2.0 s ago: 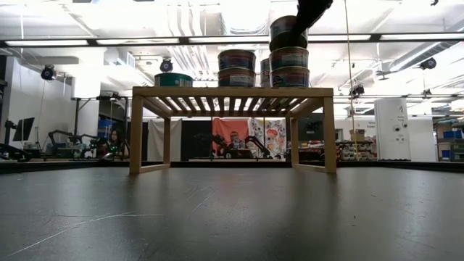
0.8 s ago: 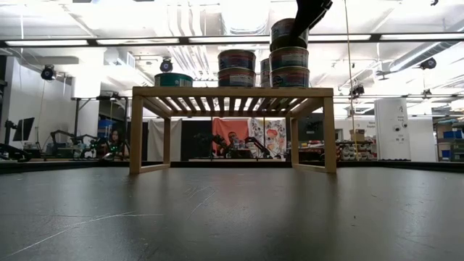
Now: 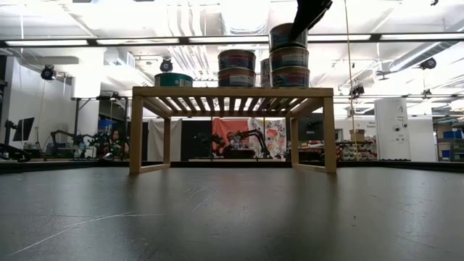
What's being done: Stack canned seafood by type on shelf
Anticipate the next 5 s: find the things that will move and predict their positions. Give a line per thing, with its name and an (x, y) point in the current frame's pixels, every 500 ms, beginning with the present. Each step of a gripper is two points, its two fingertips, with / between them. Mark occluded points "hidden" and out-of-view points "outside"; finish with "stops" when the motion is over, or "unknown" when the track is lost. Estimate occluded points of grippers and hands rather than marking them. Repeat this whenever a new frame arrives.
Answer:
right gripper: (290, 41)/(294, 22) (292, 33)/(290, 22) (293, 28)/(287, 22) outside outside (320, 31)/(318, 29) (304, 76)/(301, 73) (299, 77)/(297, 74) (297, 73)/(295, 70) (297, 68)/(294, 65) (299, 63)/(297, 60)

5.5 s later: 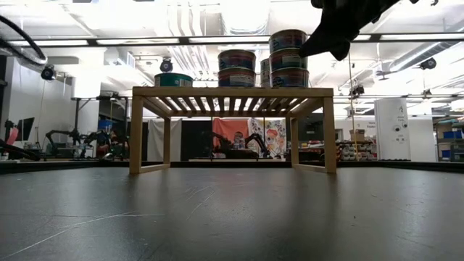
blue and pink seafood can: hidden hidden hidden hidden hidden (1, 168) (1, 168) (1, 168) (1, 168) (4, 168) (18, 169)
right gripper: (301, 57)/(299, 54) (301, 57)/(299, 54) (301, 58)/(299, 54) (303, 56)/(301, 52) (307, 50)/(304, 46) (312, 43)/(309, 39) (322, 32)/(318, 27) (351, 41)/(347, 31) (384, 60)/(381, 45) (379, 68)/(378, 54) (378, 73)/(376, 62)

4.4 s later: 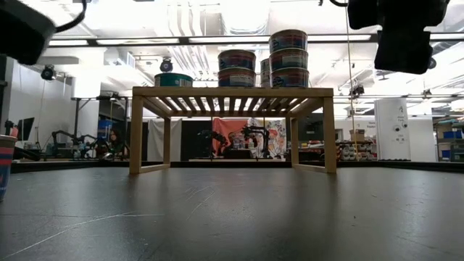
blue and pink seafood can: (1, 168) (15, 169) (29, 170) (53, 170) (90, 169) (127, 168) (142, 167) (142, 167) (147, 164) (166, 149) (179, 144)
left gripper: outside outside outside outside outside (116, 73)/(161, 3) (126, 72)/(152, 31) (140, 66)/(143, 59) (134, 79)/(142, 68) (126, 109)/(148, 74) (129, 120)/(167, 58)
right gripper: (379, 67)/(378, 52) (378, 72)/(377, 60) (378, 78)/(375, 68) (354, 79)/(352, 71) (297, 75)/(293, 66) (239, 71)/(235, 61) (199, 96)/(194, 88) (181, 134)/(176, 127) (190, 143)/(186, 137) (206, 157)/(202, 152) (213, 171)/(208, 165)

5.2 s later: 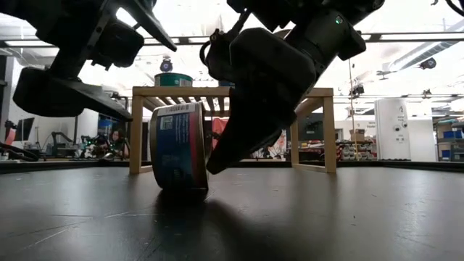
blue and pink seafood can: (181, 146) (179, 146) (178, 146) (180, 146) (185, 145) (177, 124) (170, 91) (171, 45) (189, 12) (207, 8) (222, 21)
left gripper: (132, 120)/(175, 50) (137, 139)/(191, 81) (141, 149)/(194, 104) (158, 141)/(210, 103) (163, 142)/(202, 122) (155, 122)/(189, 106) (149, 90)/(180, 71) (151, 45)/(177, 23) (174, 12)/(194, 4) (195, 9)/(211, 3) (211, 24)/(224, 9)
right gripper: (213, 174)/(207, 167) (204, 166)/(198, 159) (201, 162)/(194, 154) (201, 162)/(194, 154) (203, 163)/(197, 156) (224, 146)/(218, 139) (245, 120)/(240, 114) (258, 88)/(253, 82) (276, 42)/(271, 36) (290, 19)/(286, 13) (303, 14)/(299, 9)

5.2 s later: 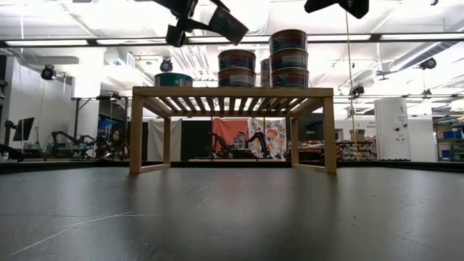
blue and pink seafood can: (228, 27) (230, 31) (231, 35) (234, 39) (233, 39) (234, 38) (236, 37) stops
left gripper: (217, 30)/(230, 11) (219, 36)/(231, 17) (221, 41)/(234, 23) (224, 45)/(237, 27) (224, 48)/(239, 23) (226, 47)/(240, 21) (228, 47)/(242, 20) (227, 49)/(242, 22) (225, 49)/(241, 22) (225, 49)/(241, 22) (222, 53)/(240, 28)

